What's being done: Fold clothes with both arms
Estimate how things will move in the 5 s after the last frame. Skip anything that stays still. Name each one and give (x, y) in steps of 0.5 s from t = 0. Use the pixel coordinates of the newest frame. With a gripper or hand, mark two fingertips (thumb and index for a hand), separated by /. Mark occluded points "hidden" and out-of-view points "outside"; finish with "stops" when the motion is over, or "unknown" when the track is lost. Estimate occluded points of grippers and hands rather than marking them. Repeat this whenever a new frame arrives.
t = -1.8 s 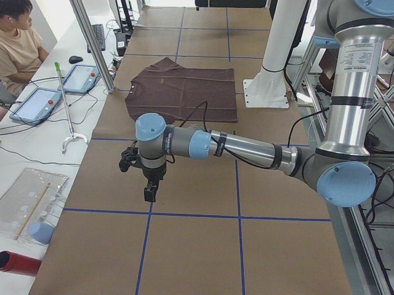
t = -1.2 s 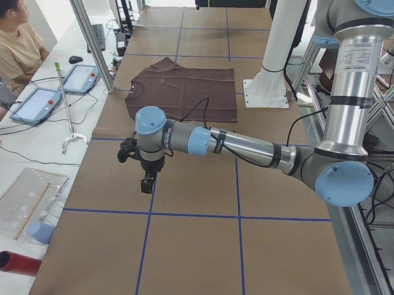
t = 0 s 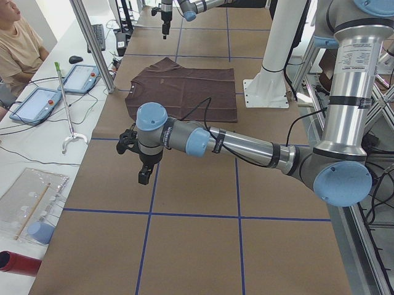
robot's left gripper: (146, 182)/(155, 163) (146, 180)/(155, 161) (146, 180)/(155, 161) (146, 180)/(156, 161) (146, 180)/(155, 161) (147, 178)/(157, 159) (148, 177)/(157, 157) (144, 162)/(154, 144) (145, 140)/(149, 124) (146, 136)/(147, 123) (150, 136)/(150, 126)
robot's right gripper: (166, 40)/(168, 36) (161, 54)/(166, 49) (164, 59)/(169, 55) (165, 60)/(169, 57) (166, 60)/(166, 59) (160, 67)/(160, 67) (158, 73)/(158, 73) (160, 66)/(164, 63) (171, 45)/(176, 44) (176, 38)/(181, 37) (177, 38)/(182, 36)

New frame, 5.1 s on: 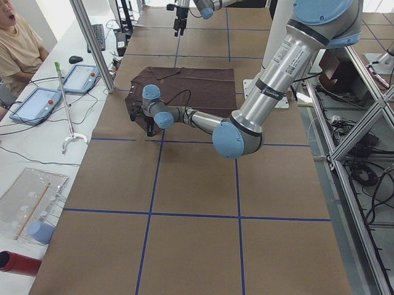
human hand on the left: outside outside outside outside outside outside (34, 44)/(40, 49) (27, 31)/(27, 30) (20, 22)/(18, 18) stops
human hand on the right: outside outside outside outside outside outside (42, 54)/(47, 57) (39, 49)/(44, 52) (41, 45)/(46, 49) (49, 45)/(52, 49) (55, 45)/(57, 50)
robot's left gripper: (150, 136)/(151, 127) (151, 137)/(151, 131) (151, 133)/(151, 133) (147, 116)/(147, 116) (156, 102)/(155, 102) (158, 99)/(157, 95) (175, 92)/(173, 80) (180, 92)/(178, 79) stops
robot's right gripper: (177, 38)/(182, 37) (176, 38)/(181, 37) (176, 39)/(181, 38) (177, 40)/(181, 38) (177, 42)/(181, 41) (179, 47)/(184, 45) (200, 64)/(206, 62) (223, 73)/(230, 69) (228, 71)/(234, 68) stops

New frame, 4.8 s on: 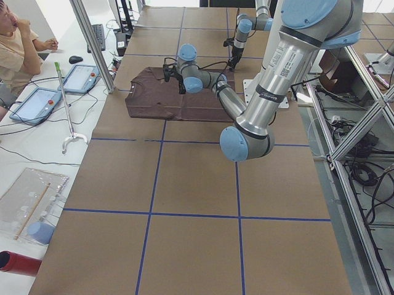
human hand on the left: (17, 23)/(14, 17) (19, 23)/(18, 19) (20, 24)/(19, 22) (16, 25)/(13, 25) (12, 26)/(7, 28) (12, 25)/(7, 26) (13, 23)/(8, 23) (14, 22)/(9, 20) (13, 24)/(8, 23) (13, 25)/(8, 25) (11, 26)/(7, 27)
robot's left gripper: (180, 93)/(179, 80) (181, 95)/(180, 82) (194, 97)/(191, 85) (221, 109)/(216, 99) (233, 119)/(228, 110) (235, 122)/(230, 114) (236, 124)/(231, 117) (236, 124)/(232, 118) (235, 117)/(235, 117) (244, 103)/(244, 103) (231, 97)/(231, 97)
robot's right gripper: (231, 71)/(233, 69) (232, 70)/(232, 70) (232, 69)/(232, 69) (231, 67)/(231, 67) (231, 67)/(231, 67) (231, 67)/(231, 67) (231, 67)/(231, 67) (231, 67)/(231, 67) (231, 67)/(231, 67) (235, 61)/(235, 61) (223, 59)/(223, 59)

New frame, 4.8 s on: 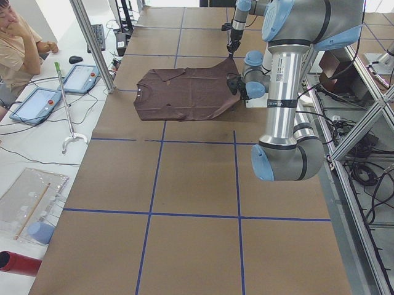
dark brown t-shirt: (188, 93) (180, 93) (173, 94) (167, 94) (165, 94) (165, 94) (164, 95) (164, 95) (164, 95) (164, 95) (181, 89)
human hand on the left: (12, 26)/(7, 27) (9, 28)/(5, 27) (6, 29)/(3, 28) (4, 31)/(1, 28) (3, 33)/(1, 29) (3, 32)/(1, 29) (2, 32)/(1, 28) (2, 32)/(1, 28) (2, 32)/(1, 28) (2, 33)/(1, 29) outside
robot's left gripper: (241, 99)/(241, 99) (208, 97)/(208, 96) (174, 102)/(174, 101) (153, 107)/(153, 107) (149, 112)/(149, 112) (148, 113)/(148, 110) (152, 114)/(151, 107) stops
robot's right gripper: (231, 59)/(231, 58) (205, 59)/(205, 59) (174, 59)/(174, 59) (157, 58)/(157, 58) (153, 60)/(154, 60) (152, 61)/(153, 60) (158, 61)/(165, 59) (181, 66)/(188, 64) (184, 69)/(191, 66) (186, 69)/(190, 68) (194, 65)/(194, 65)

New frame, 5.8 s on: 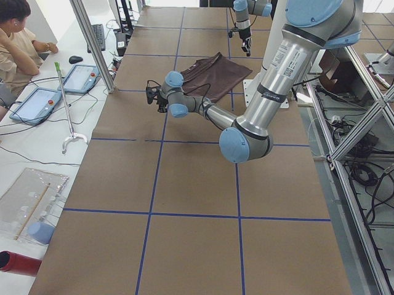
dark brown t-shirt: (211, 79) (211, 79) (211, 79) (211, 79) (210, 79) (210, 79) (209, 79) (203, 83) (193, 89) (184, 94) (179, 95)
robot's left gripper: (159, 111)/(158, 104) (174, 101)/(172, 94) (204, 104)/(202, 98) (209, 107)/(207, 101) (209, 109)/(207, 104) (209, 109)/(207, 104) (206, 106)/(206, 105) (193, 105)/(193, 105) (165, 102)/(165, 102) (143, 101)/(143, 101) (137, 103)/(137, 103)
robot's right gripper: (248, 57)/(249, 57) (243, 58)/(246, 54) (222, 52)/(228, 49) (220, 51)/(226, 48) (219, 51)/(226, 48) (219, 51)/(226, 48) (219, 51)/(226, 48) (219, 51)/(226, 49) (216, 57)/(222, 56) (213, 60)/(219, 59) (209, 65)/(215, 63)

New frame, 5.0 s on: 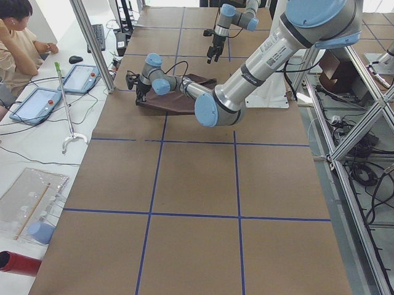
human hand on the left: (5, 25)/(2, 20) (27, 35)/(30, 35) outside outside outside outside outside outside outside outside outside
robot's left gripper: (138, 103)/(138, 103) (145, 105)/(143, 98) (150, 104)/(149, 98) (150, 104)/(149, 98) (152, 102)/(151, 96) (153, 101)/(151, 94) (154, 100)/(153, 93) stops
robot's right gripper: (209, 64)/(216, 62) (207, 77)/(212, 72) (208, 82)/(210, 75) (209, 82)/(209, 74) (211, 73)/(210, 65) (201, 78)/(201, 70) (189, 82)/(190, 73) (186, 78)/(186, 69) (191, 78)/(195, 72) (202, 83)/(207, 79) (205, 84)/(210, 80)

